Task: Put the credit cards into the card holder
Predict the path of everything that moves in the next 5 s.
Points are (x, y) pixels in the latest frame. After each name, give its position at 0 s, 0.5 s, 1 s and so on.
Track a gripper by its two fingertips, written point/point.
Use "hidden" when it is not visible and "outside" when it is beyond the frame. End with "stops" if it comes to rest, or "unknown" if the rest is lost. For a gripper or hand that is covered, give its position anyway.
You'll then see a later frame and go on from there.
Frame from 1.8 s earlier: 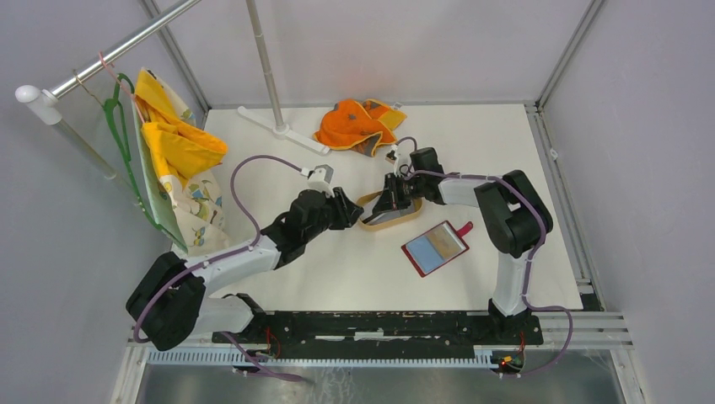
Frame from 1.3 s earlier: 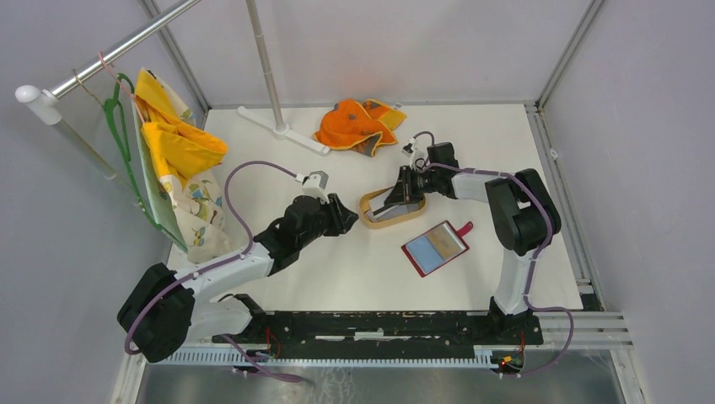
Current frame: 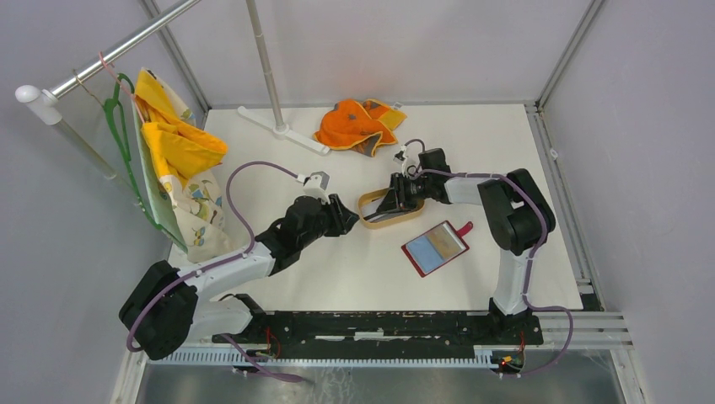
robot's right gripper: (379, 210)/(383, 211) (380, 210)/(380, 210) (391, 201)/(392, 201) (397, 198)/(400, 199) (389, 199)/(392, 200) (375, 205)/(380, 206) (374, 209)/(374, 209) (393, 195)/(393, 195) (393, 195)/(394, 196) (396, 197)/(398, 197) (398, 199)/(400, 200)

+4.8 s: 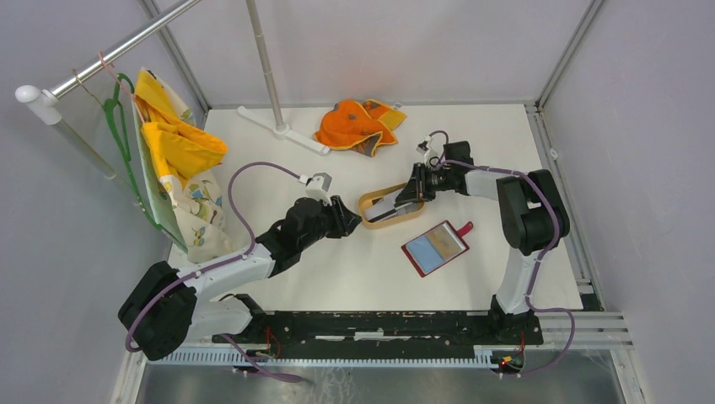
silver credit card with black stripe: (394, 201) (399, 196) (406, 194) (406, 220) (407, 239) (405, 244) (403, 240) (398, 225) (402, 219) (400, 224) (398, 233)
robot's left gripper: (353, 218)/(360, 218) (353, 218)/(360, 218) (353, 216)/(369, 218) (362, 234)/(372, 246) (384, 238)/(394, 263) (402, 246)/(402, 246) (390, 245)/(390, 245) (393, 230)/(393, 230) (397, 226)/(397, 226) (396, 224)/(400, 228) (383, 213)/(397, 234)
robot's right gripper: (397, 199)/(399, 200) (403, 197)/(403, 197) (409, 183)/(409, 183) (415, 228)/(415, 228) (412, 240)/(412, 240) (410, 245)/(410, 245) (412, 259)/(408, 228) (405, 255)/(401, 227) (400, 241)/(398, 227) (399, 233)/(399, 233) (396, 248)/(396, 248)

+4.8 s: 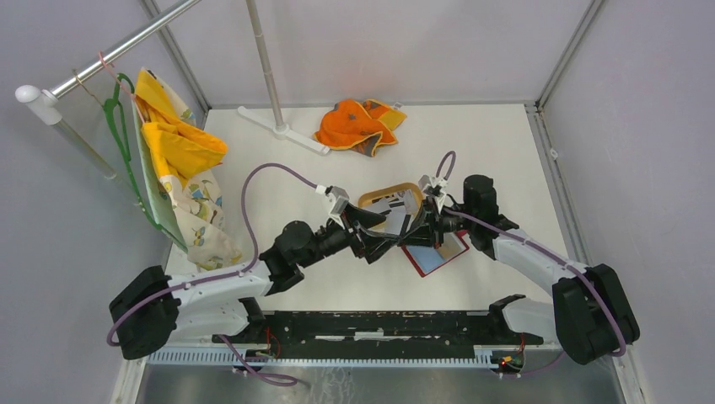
tan oval tray: (391, 205) (391, 205) (391, 205) (391, 205) (391, 205) (389, 201) (387, 189) stops
silver credit card with black stripe: (399, 229) (398, 241) (398, 244) (386, 252) (368, 260) (368, 261) (380, 262) (405, 264) (410, 260) (415, 256) (418, 254)
robot's left gripper: (387, 218)/(400, 237) (380, 225)/(391, 243) (398, 239)/(399, 243) (385, 245)/(385, 245) (364, 252)/(364, 252) (363, 255)/(363, 255) (370, 253)/(370, 253) (400, 256)/(400, 256) (415, 247)/(415, 247) (417, 243)/(417, 243) (410, 250)/(410, 250)
robot's right gripper: (397, 242)/(397, 242) (397, 253)/(397, 253) (398, 255)/(398, 255) (403, 250)/(400, 227) (397, 242)/(397, 242) (391, 218)/(391, 218) (392, 205)/(392, 203) (441, 230)/(450, 212) (451, 240)/(460, 227) (450, 239)/(454, 234) (449, 240)/(453, 236)

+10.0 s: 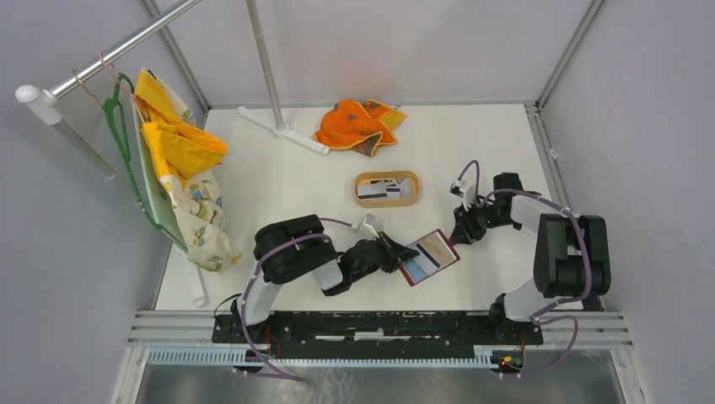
silver credit card with black stripe: (426, 256) (430, 255) (433, 254) (434, 252) (435, 251) hidden hidden hidden hidden (442, 247) (442, 247)
robot's left gripper: (418, 252)/(418, 252) (424, 250)/(424, 250) (426, 249)/(426, 249) (427, 249)/(427, 249) (428, 249)/(428, 249) (428, 249)/(429, 249) (429, 249)/(430, 248) (429, 249)/(431, 247) (423, 250)/(425, 247) (399, 225)/(406, 226) (337, 213)/(365, 216)
robot's right gripper: (449, 240)/(453, 236) (449, 240)/(453, 236) (450, 241)/(454, 235) (447, 231)/(449, 220) (417, 272)/(417, 272) (418, 263)/(418, 263) (424, 259)/(424, 259) (431, 254)/(431, 254) (436, 250)/(435, 250) (437, 239)/(438, 219) (409, 208)/(410, 176)

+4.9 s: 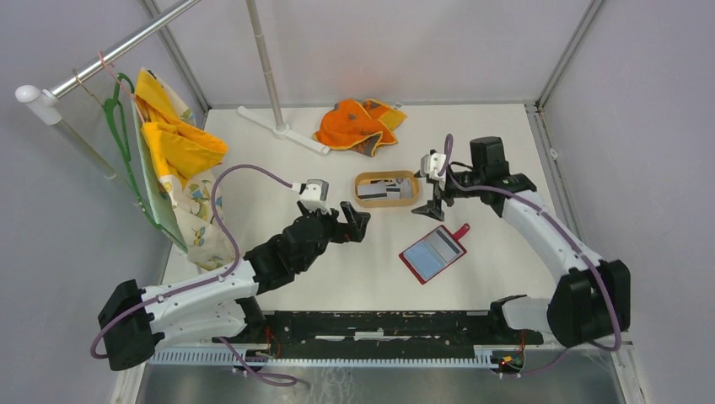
tan oval tray: (387, 189) (387, 189) (387, 190) (386, 221) (385, 239) (384, 241) (384, 241) (381, 240) (376, 238) stops
robot's left gripper: (340, 211)/(368, 214) (319, 227)/(348, 229) (311, 229)/(340, 231) (313, 235)/(342, 236) (328, 235)/(353, 239) (358, 223)/(369, 230) (378, 216)/(383, 226) (386, 223)/(387, 226) (374, 227)/(374, 227) (349, 229)/(349, 229) (353, 235)/(353, 235)
robot's right gripper: (412, 210)/(414, 177) (391, 210)/(386, 182) (393, 208)/(390, 191) (394, 241)/(390, 228) (398, 265)/(389, 248) (410, 249)/(406, 233) (416, 246)/(411, 230) (417, 248)/(413, 232) (418, 247)/(413, 231) (410, 244)/(409, 230) (399, 235)/(400, 220)

